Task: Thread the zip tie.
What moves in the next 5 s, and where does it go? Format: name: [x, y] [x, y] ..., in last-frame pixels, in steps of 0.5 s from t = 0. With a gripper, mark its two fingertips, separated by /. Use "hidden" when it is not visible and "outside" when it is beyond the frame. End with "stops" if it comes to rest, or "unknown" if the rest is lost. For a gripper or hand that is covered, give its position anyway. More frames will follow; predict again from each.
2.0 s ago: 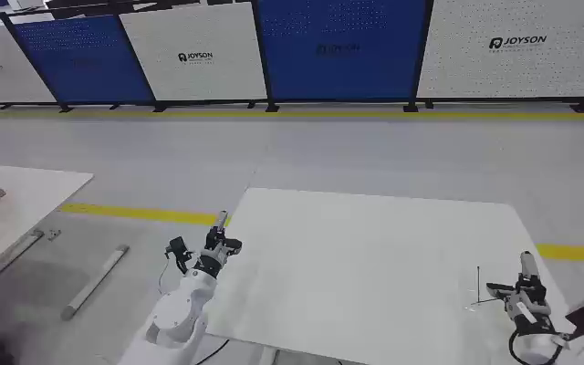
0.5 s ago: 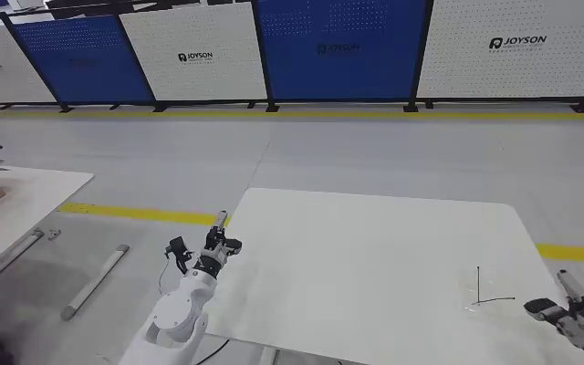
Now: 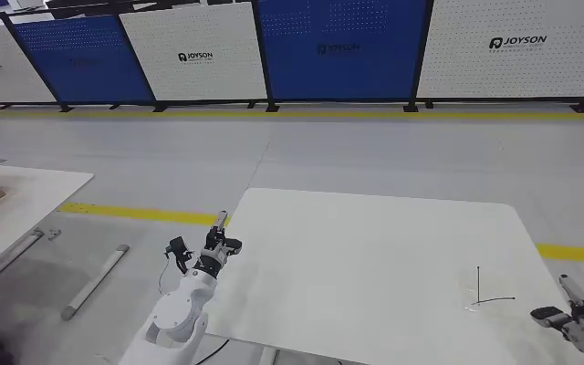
black zip tie: [493, 299] [493, 299] [493, 299] [493, 299] [493, 299] [493, 299] [493, 299] [495, 299] [504, 295] [503, 292] [488, 280]
robot's right gripper: [565, 276]/[536, 309] [555, 276]/[543, 314] [539, 277]/[537, 316] [525, 276]/[529, 311] [516, 284]/[522, 306] [510, 286]/[518, 307] [508, 287]/[515, 303] [512, 294]/[512, 295] [528, 290]/[528, 291] [523, 290]/[523, 290] [509, 275]/[509, 275]

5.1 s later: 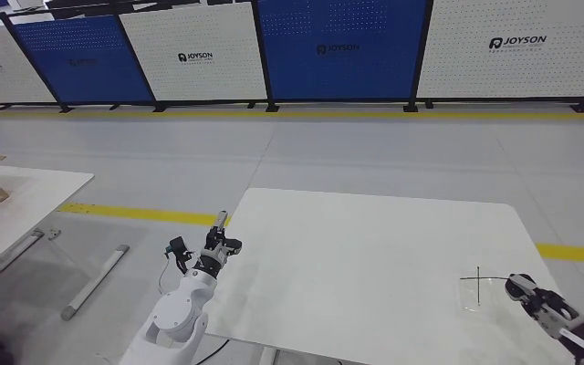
black zip tie: [485, 277] [473, 275] [419, 270] [420, 270] [420, 270] [414, 266] [405, 259] [391, 259] [378, 259] [365, 258] [359, 255]
robot's left gripper: [235, 239]/[224, 209] [235, 239]/[224, 209] [235, 239]/[224, 209] [244, 238]/[233, 207] [297, 271]/[297, 240] [300, 271]/[298, 243] [327, 282]/[326, 252] [334, 279]/[335, 248] [349, 271]/[352, 238] stops
robot's right gripper: [509, 275]/[509, 275] [495, 271]/[495, 271] [437, 265]/[437, 266] [438, 265]/[437, 266] [438, 265]/[437, 266] [439, 259]/[439, 259] [427, 257]/[427, 258] [421, 255]/[421, 255] [396, 256]/[396, 256] [377, 253]/[377, 253] [377, 253]/[376, 254]

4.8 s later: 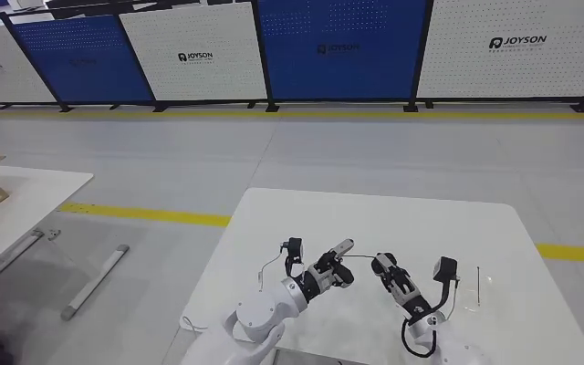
black zip tie: [359, 255] [359, 255] [359, 255] [359, 255] [359, 255] [359, 255] [358, 255] [356, 255] [353, 256] [349, 260] [328, 235]
robot's left gripper: [349, 271]/[352, 238] [352, 272]/[357, 239] [351, 263]/[356, 232] [355, 257]/[358, 240] [359, 250]/[359, 248] [360, 252]/[360, 250] [358, 256]/[362, 246] [362, 252]/[362, 252] [352, 255]/[352, 255] [351, 257]/[352, 256] [329, 231]/[329, 231]
robot's right gripper: [377, 253]/[376, 254] [377, 253]/[376, 254] [377, 253]/[376, 254] [377, 253]/[376, 254] [377, 253]/[376, 254] [377, 253]/[376, 254] [377, 253]/[376, 254] [376, 253]/[376, 254] [417, 247]/[402, 265] [426, 250]/[406, 270] [426, 250]/[406, 270]

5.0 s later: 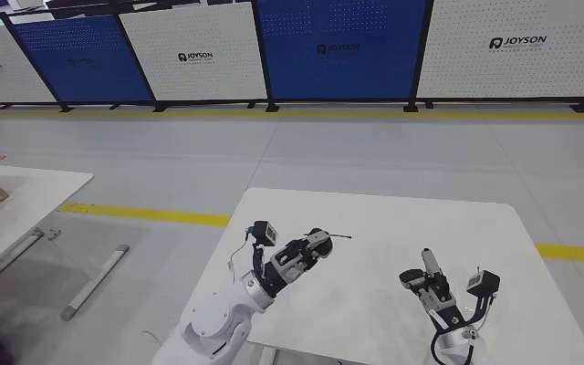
black zip tie: [328, 235] [324, 233] [319, 233] [328, 259] [328, 257] [327, 244] [328, 242] [336, 259] [345, 278] [347, 282] [352, 283]
robot's left gripper: [329, 231]/[329, 231] [325, 229]/[325, 228] [320, 229]/[320, 228] [331, 256]/[331, 255] [331, 254]/[331, 253] [328, 236]/[328, 236] [325, 233]/[325, 233] [336, 250]/[336, 250] [349, 279]/[349, 279] [350, 278]/[350, 278] [356, 277]/[356, 277]

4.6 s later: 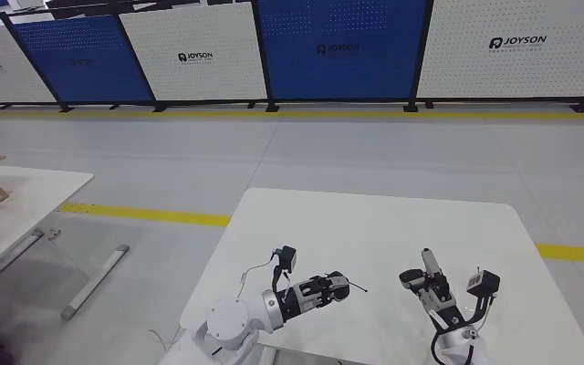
black zip tie: [347, 282] [353, 283] [359, 283] stops
robot's left gripper: [350, 278]/[350, 278] [356, 278]/[356, 278] [359, 277]/[359, 277] [365, 281]/[365, 280] stops
robot's right gripper: [426, 250]/[406, 270] [426, 250]/[406, 270] [426, 250]/[406, 270] [426, 250]/[406, 270] [425, 242]/[416, 264] [431, 233]/[426, 261] [423, 233]/[426, 260] [424, 233]/[448, 256] [451, 238]/[485, 259] [454, 244]/[503, 264] [455, 264]/[515, 270]

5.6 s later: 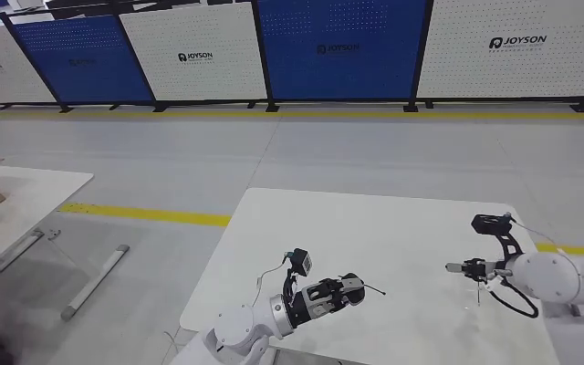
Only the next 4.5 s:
black zip tie: [478, 286] [478, 286] [478, 286] [478, 286] [478, 286] [479, 286] [480, 286] [479, 282] [485, 278] [480, 264]
robot's right gripper: [446, 267]/[502, 273] [447, 273]/[506, 279] [449, 271]/[507, 279] [465, 279]/[500, 285] [463, 281]/[496, 288] [465, 284]/[491, 290] [473, 287]/[483, 289] [478, 283]/[478, 283] [486, 278]/[487, 278] [483, 254]/[484, 254]

